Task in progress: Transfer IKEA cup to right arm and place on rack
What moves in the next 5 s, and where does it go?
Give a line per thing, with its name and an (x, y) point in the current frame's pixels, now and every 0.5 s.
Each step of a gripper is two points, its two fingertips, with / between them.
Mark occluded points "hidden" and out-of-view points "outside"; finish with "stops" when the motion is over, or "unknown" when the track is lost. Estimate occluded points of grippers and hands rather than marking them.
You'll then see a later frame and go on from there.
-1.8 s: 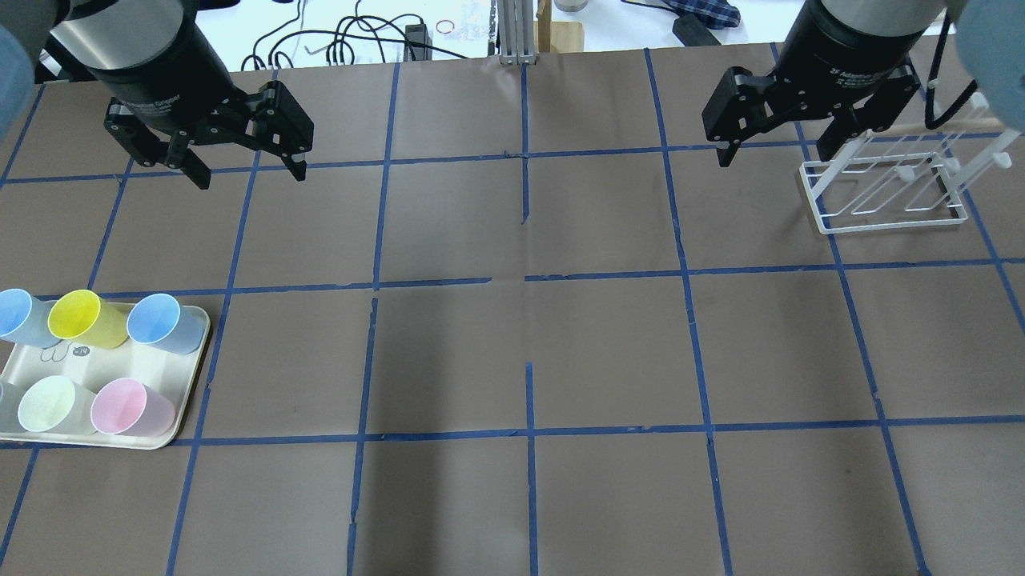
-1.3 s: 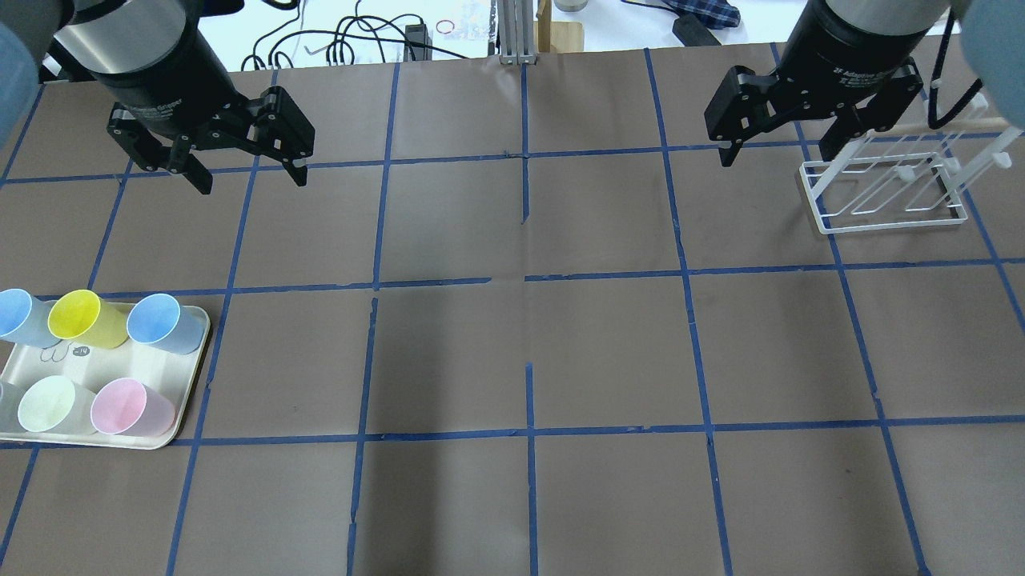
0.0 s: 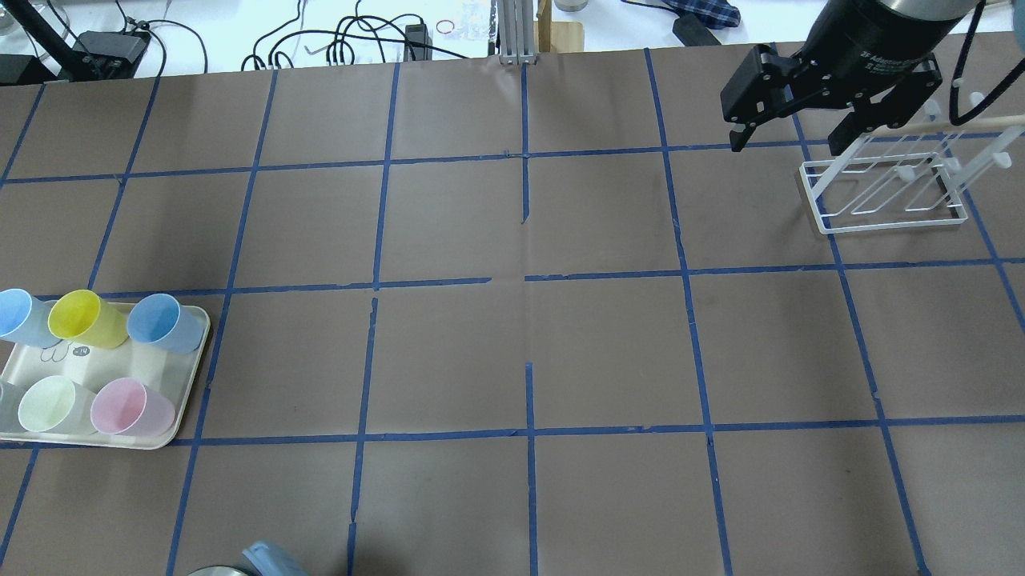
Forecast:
pale grey plastic cup: (2, 405) (2, 405) (2, 405) (2, 405) (2, 405) (2, 405) (2, 405) hidden hidden (0, 285) (122, 236)
robot's left gripper: outside outside outside outside outside outside outside outside outside outside (123, 223)/(124, 223)
robot's right gripper: (738, 144)/(829, 148) (731, 152)/(820, 158) (729, 154)/(818, 160) (732, 151)/(821, 158) (732, 152)/(821, 158) (732, 152)/(821, 158) (732, 152)/(821, 159) (732, 155)/(821, 163) (744, 153)/(833, 166) (781, 142)/(864, 180) (817, 124)/(879, 194)

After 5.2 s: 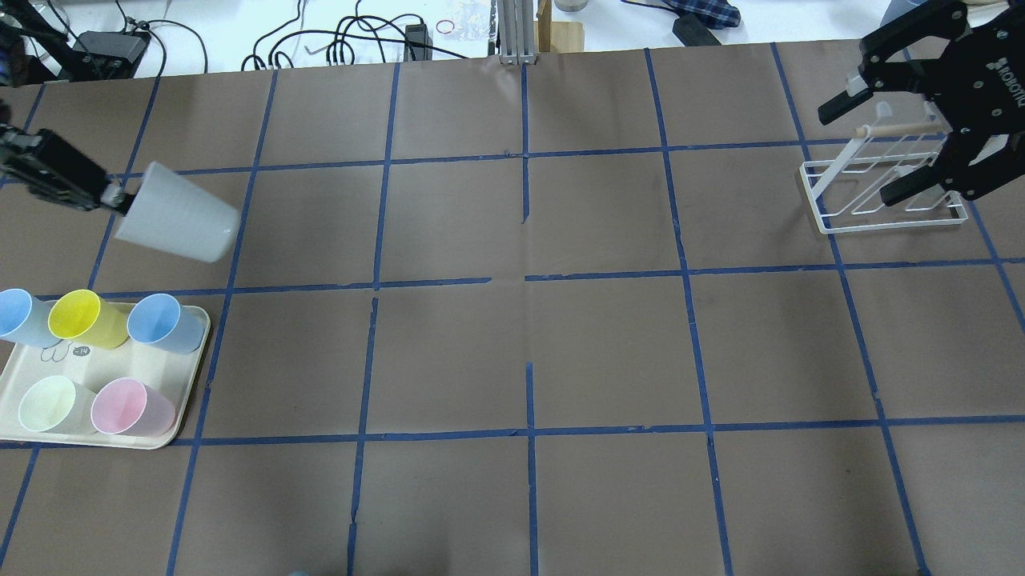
pale grey plastic cup: (178, 214) (434, 130) (556, 107) (592, 119) (603, 145) (609, 157) stops
robot's left gripper: (212, 199)/(212, 198) (417, 155)/(416, 154) (556, 127)/(556, 126) (579, 153)/(579, 152) (591, 185)/(591, 184) stops
robot's right gripper: (825, 115)/(877, 195) (818, 80)/(847, 178) (790, 71)/(803, 177) (769, 54)/(772, 163) (712, 45)/(718, 154) (692, 65)/(702, 170) (681, 76)/(693, 180) (649, 86)/(666, 190) (641, 99)/(658, 202) (639, 106)/(656, 207) (636, 108)/(650, 201)

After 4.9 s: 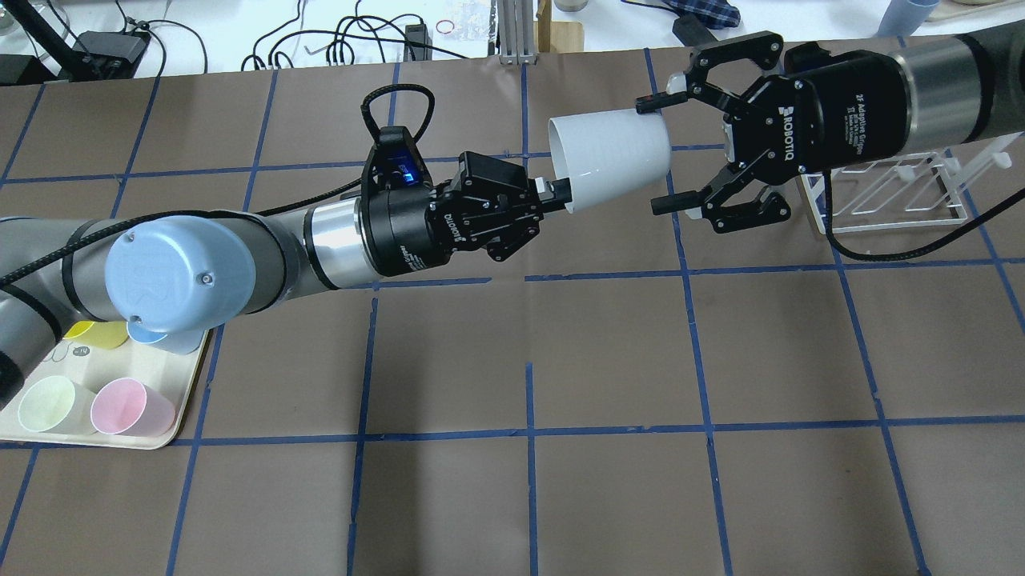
pale grey plastic cup: (609, 157) (607, 156) (606, 154) (605, 152) (604, 152) (607, 149) (637, 139) (708, 162) (782, 169) (855, 176) (902, 175)
robot's left gripper: (591, 187)/(591, 186) (591, 187)/(591, 185) (591, 187)/(591, 186) (591, 186)/(591, 185) (591, 188)/(591, 186) (590, 196)/(588, 173) (554, 194)/(544, 139) (430, 209)/(417, 145) (336, 224)/(348, 167) (258, 248)/(306, 217) (195, 189)/(273, 189)
robot's right gripper: (637, 108)/(653, 205) (632, 103)/(642, 183) (633, 99)/(643, 178) (632, 102)/(641, 174) (633, 100)/(642, 172) (635, 99)/(643, 170) (666, 83)/(673, 154) (729, 114)/(746, 171) (787, 158)/(822, 190) (857, 158)/(905, 172) (904, 148)/(957, 150)

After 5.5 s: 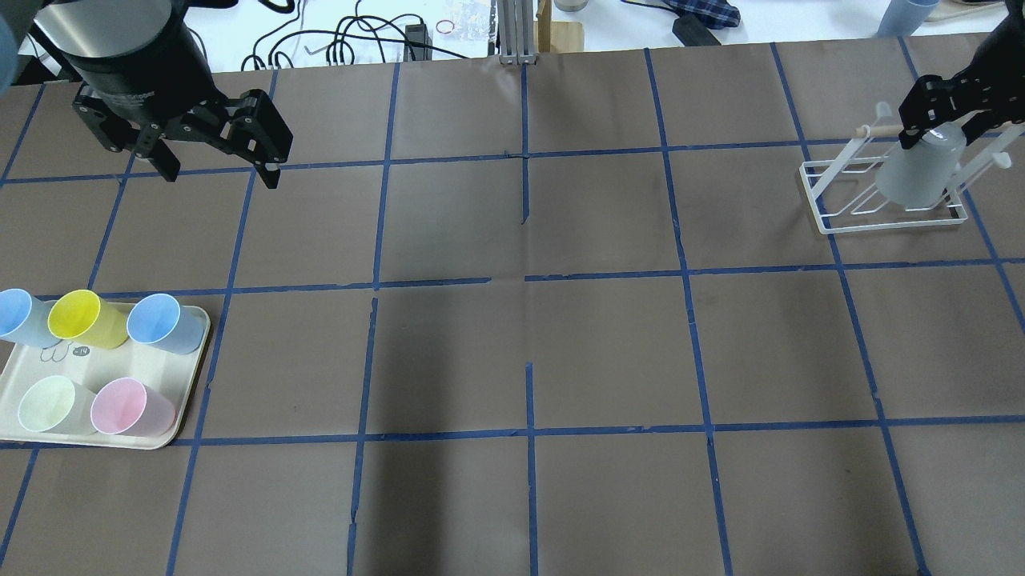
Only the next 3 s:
pale grey plastic cup: (919, 166) (914, 166) (908, 166) (894, 179) (888, 190) stops
robot's right gripper: (907, 142)/(958, 139) (901, 142)/(951, 139) (896, 142)/(945, 139) (891, 146)/(939, 143) (883, 145)/(946, 141) (895, 150)/(969, 148) (830, 182)/(918, 181)

